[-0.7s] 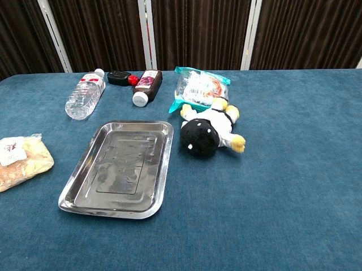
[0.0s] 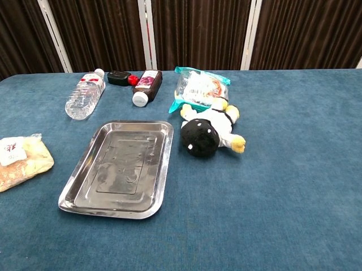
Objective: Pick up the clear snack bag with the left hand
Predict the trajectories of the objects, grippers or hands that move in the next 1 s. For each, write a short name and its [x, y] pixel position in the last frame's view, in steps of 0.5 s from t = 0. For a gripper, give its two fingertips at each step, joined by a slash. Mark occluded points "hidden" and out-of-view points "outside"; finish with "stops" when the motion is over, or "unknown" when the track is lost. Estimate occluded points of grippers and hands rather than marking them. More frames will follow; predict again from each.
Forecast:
clear snack bag with bread: [22, 161] [22, 163] [28, 133]
black robot gripper: outside [12, 175]/[15, 138] [17, 143]/[17, 103]

